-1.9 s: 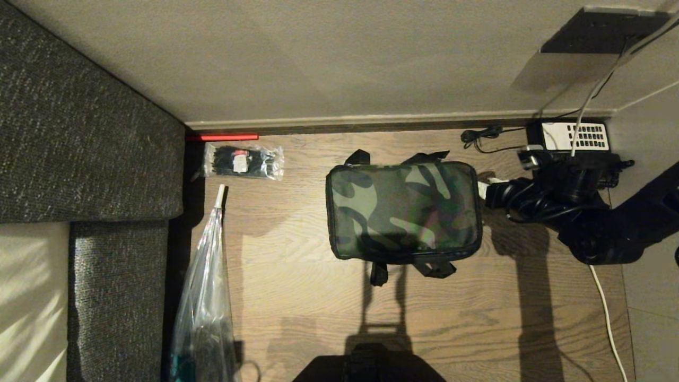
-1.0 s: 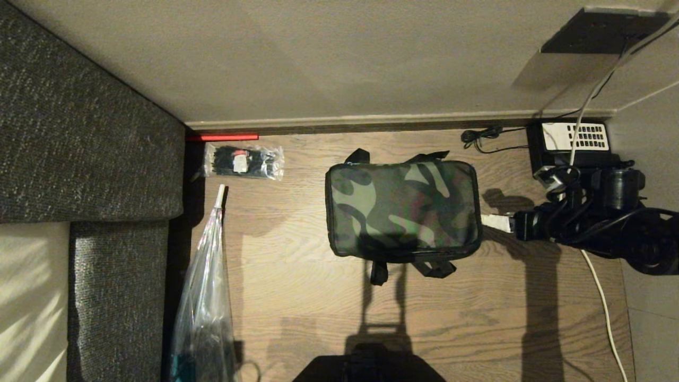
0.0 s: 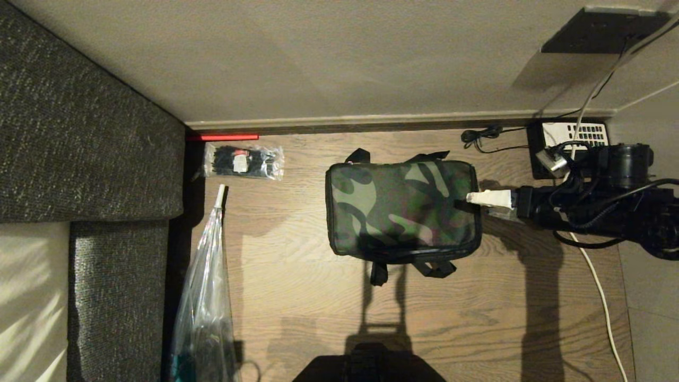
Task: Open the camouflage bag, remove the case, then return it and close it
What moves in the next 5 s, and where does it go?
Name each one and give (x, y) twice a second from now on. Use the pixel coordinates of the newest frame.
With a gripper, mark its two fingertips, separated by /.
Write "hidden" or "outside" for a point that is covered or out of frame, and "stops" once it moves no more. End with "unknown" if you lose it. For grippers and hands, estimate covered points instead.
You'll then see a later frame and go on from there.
camouflage bag with red lining: (403, 211) (403, 211) (403, 211) (402, 211) (401, 208) (401, 206) (402, 204) (402, 202) (403, 199) (402, 186) (402, 177)
robot's right gripper: (471, 190)/(489, 199) (465, 197)/(485, 207) (448, 208)/(472, 216) (442, 198)/(464, 213) (449, 200)/(460, 207) (456, 199)/(457, 200) (459, 171)/(460, 172) (461, 145)/(461, 146) (465, 122)/(465, 123) (465, 108)/(468, 118) (468, 95)/(473, 115)

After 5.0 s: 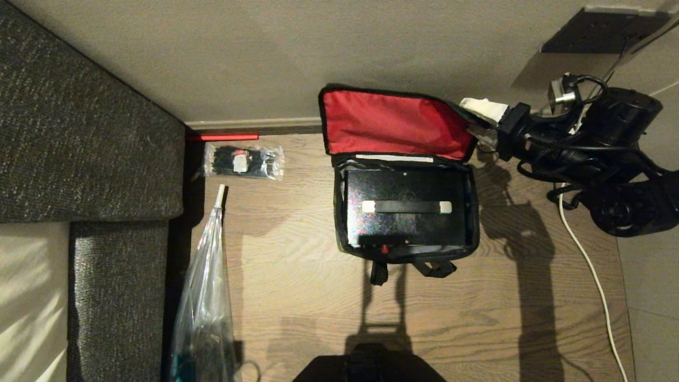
robot's right gripper: (468, 95)/(473, 115) (484, 80)/(490, 101) (496, 134)/(497, 138) (540, 212)/(540, 212) (639, 315)/(640, 314) outside outside outside stops

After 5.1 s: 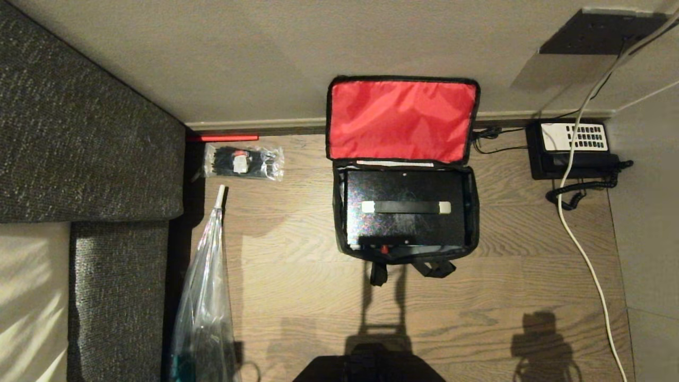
camouflage bag with red lining: (404, 169) (404, 165) (402, 151) (402, 151) (402, 151) (402, 151) (402, 151) (401, 154) stops
black case with strap handle: (405, 208) (405, 204) (404, 190) (404, 190) (404, 190) (404, 190) (404, 190) (403, 192) stops

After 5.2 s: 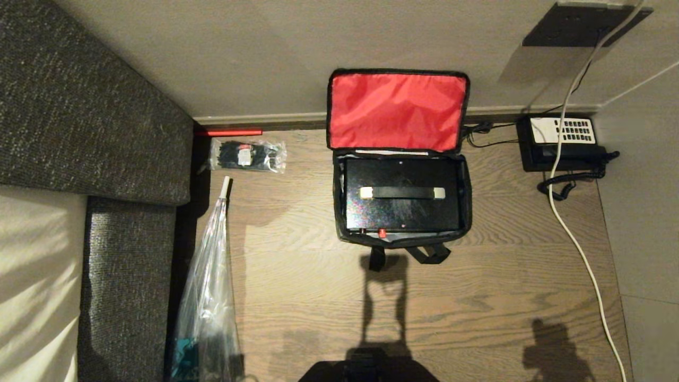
robot's right gripper: outside outside outside outside outside (592, 267)/(593, 266) (504, 212)/(505, 212) (476, 178)/(477, 177) (437, 202)/(448, 193) (413, 230)/(441, 209) (411, 216)/(443, 185)

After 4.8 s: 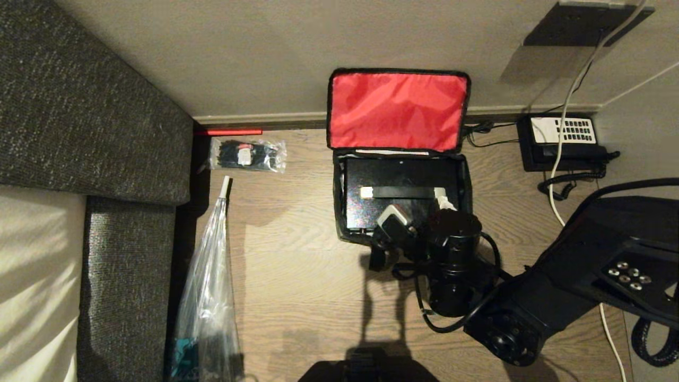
camouflage bag with red lining: (400, 159) (400, 159) (400, 159) (399, 159) (399, 159) (401, 156) (404, 150) (408, 143) (412, 137) stops
black case with strap handle: (402, 195) (402, 195) (402, 195) (401, 195) (401, 195) (402, 192) (404, 184) (406, 177) (410, 169) stops
robot's right gripper: (413, 223)/(443, 194) (414, 214)/(441, 180) (397, 207)/(418, 175) (395, 213)/(408, 180) (404, 201)/(414, 169) (413, 200)/(420, 168) (413, 195)/(424, 167) (418, 195)/(429, 170) (424, 187)/(435, 163) (423, 188)/(435, 165) (426, 189)/(429, 183)

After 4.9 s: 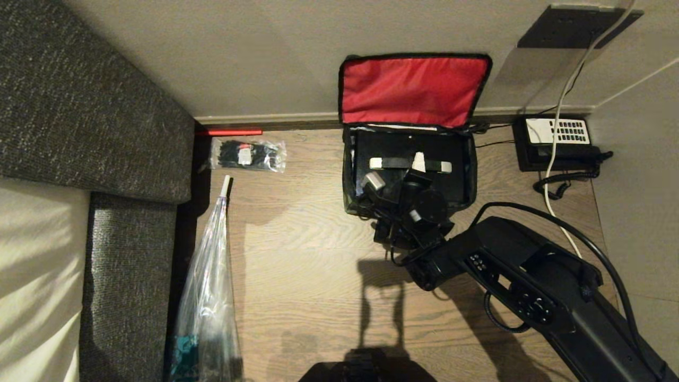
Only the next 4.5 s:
camouflage bag with red lining: (412, 137) (416, 144) (421, 152) stops
black case with strap handle: (410, 170) (411, 178) (412, 187) stops
robot's right gripper: (425, 190)/(430, 180) (424, 189)/(425, 188) (412, 209)/(413, 208) (411, 209)/(412, 207) (412, 208)/(414, 206) (411, 209)/(413, 205) (410, 210)/(417, 199) (413, 205)/(421, 190) stops

